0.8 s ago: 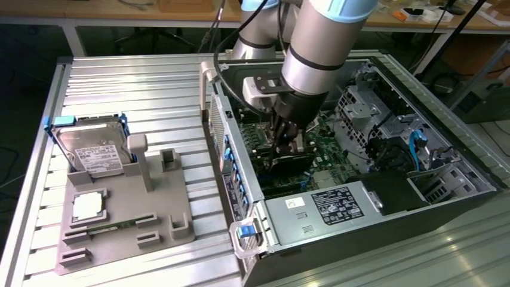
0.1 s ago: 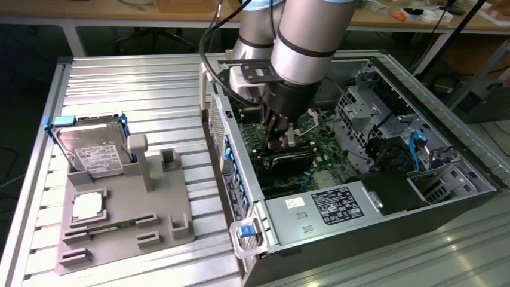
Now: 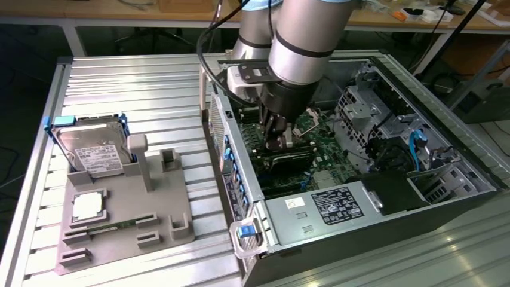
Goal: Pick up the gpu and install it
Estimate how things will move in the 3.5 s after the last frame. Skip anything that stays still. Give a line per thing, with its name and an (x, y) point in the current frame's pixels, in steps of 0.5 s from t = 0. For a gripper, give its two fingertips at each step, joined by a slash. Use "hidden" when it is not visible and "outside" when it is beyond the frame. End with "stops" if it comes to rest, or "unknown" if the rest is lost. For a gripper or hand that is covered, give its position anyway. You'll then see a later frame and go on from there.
gripper: (266, 149)/(266, 149) (257, 149)/(257, 149) (251, 150)/(251, 150) (248, 149)/(248, 149) stops

